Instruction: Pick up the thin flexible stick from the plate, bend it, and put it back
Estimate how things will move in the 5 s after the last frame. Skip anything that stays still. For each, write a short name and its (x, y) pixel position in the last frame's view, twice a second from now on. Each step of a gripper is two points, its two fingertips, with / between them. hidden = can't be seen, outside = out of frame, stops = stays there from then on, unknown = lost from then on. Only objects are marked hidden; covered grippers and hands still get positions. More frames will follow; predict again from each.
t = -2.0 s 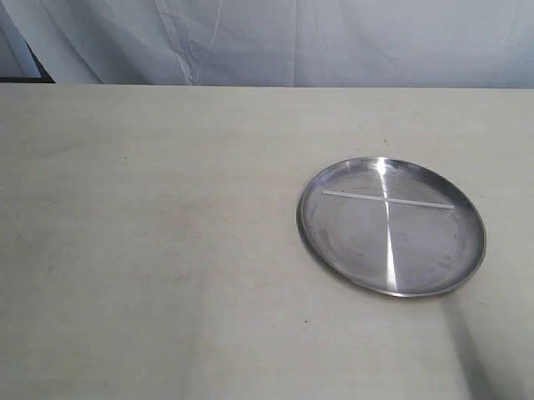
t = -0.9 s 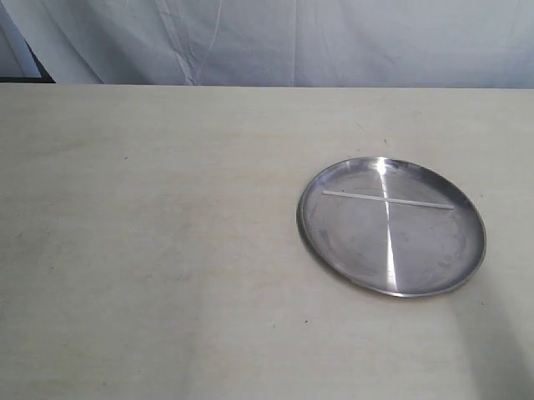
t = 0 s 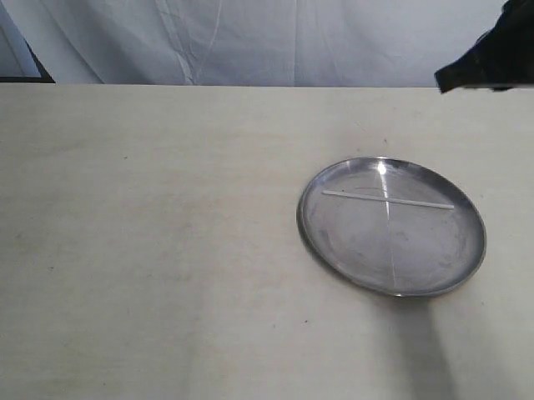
robot's left gripper: outside outside (196, 9)/(196, 9) (262, 230)/(263, 230) (262, 210)/(262, 210) (263, 191)/(263, 192) (264, 183)/(264, 184) (265, 176)/(265, 176) (265, 174)/(265, 174) (265, 171)/(265, 172) (266, 161)/(266, 162)
robot's right gripper: (454, 89)/(454, 89) (432, 134)/(433, 133) (439, 144)/(439, 144) (424, 164)/(442, 153) (419, 195)/(435, 175) (414, 218)/(427, 198) (415, 221)/(422, 209) (409, 203)/(421, 184) (412, 203)/(423, 184) (408, 211)/(422, 189) (415, 215)/(421, 207)

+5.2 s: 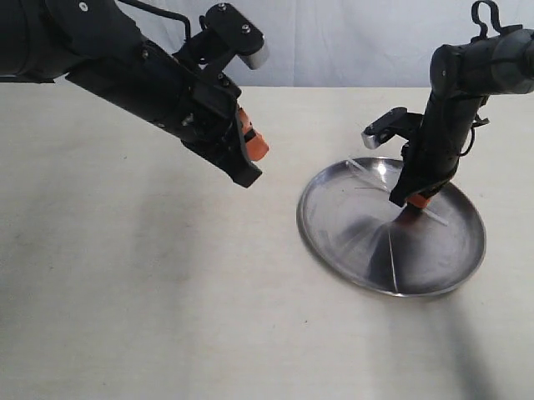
thin translucent glow stick: (397, 192) (374, 202) (360, 193) (363, 199) (366, 206) (361, 210) (343, 211) (326, 212) (326, 219) (329, 218) (333, 215)
robot's left gripper: (264, 154)/(264, 154) (262, 118)/(262, 118) (254, 114)/(261, 124) (244, 129)/(282, 140) (273, 163)/(311, 152) (298, 158)/(335, 136) (317, 141)/(326, 135) (326, 139)/(327, 138) (336, 146)/(338, 146) (336, 144)/(338, 144) (337, 136)/(338, 136)
robot's right gripper: (413, 216)/(414, 215) (394, 227)/(396, 226) (373, 212)/(375, 210) (376, 255)/(378, 254) (373, 237)/(375, 235) (367, 227)/(370, 226) (332, 237)/(334, 236) (327, 240)/(330, 239) (323, 250)/(325, 249) (333, 249)/(335, 248) (337, 237)/(339, 236)

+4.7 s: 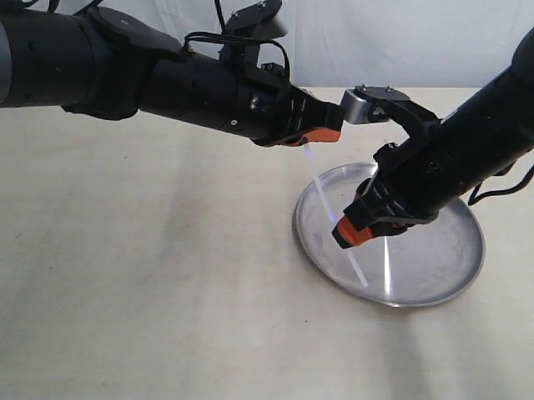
thin translucent glow stick: (332, 214) (333, 215) (322, 217) (292, 220) (306, 209) (321, 195) (335, 192) (357, 194) (382, 175) (390, 192) (394, 218)
robot's left gripper: (340, 134)/(341, 134) (333, 140)/(335, 140) (325, 142)/(327, 142) (327, 149)/(328, 150) (334, 124)/(336, 125) (347, 112)/(348, 112) (359, 107)/(361, 107) (348, 120)/(375, 122) (338, 126)/(374, 133) (337, 131)/(373, 142) (338, 129)/(373, 144)
robot's right gripper: (335, 242)/(337, 241) (337, 239)/(339, 238) (334, 230)/(336, 229) (329, 214)/(329, 214) (321, 212)/(337, 203) (299, 179)/(337, 166) (309, 176)/(311, 175) (329, 183)/(332, 182) (362, 189)/(364, 188) (387, 217)/(390, 216) (385, 234)/(388, 233)

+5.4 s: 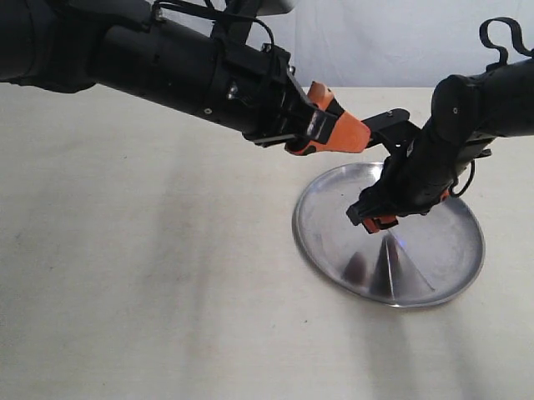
robot's left gripper: (338, 128)/(373, 144) (338, 130)/(338, 130) (177, 27)/(177, 28) outside outside outside (1, 165)/(2, 165) outside outside stops
robot's right gripper: (364, 231)/(398, 214) (418, 187)/(418, 187) (519, 181)/(519, 181) outside outside outside outside outside outside outside outside

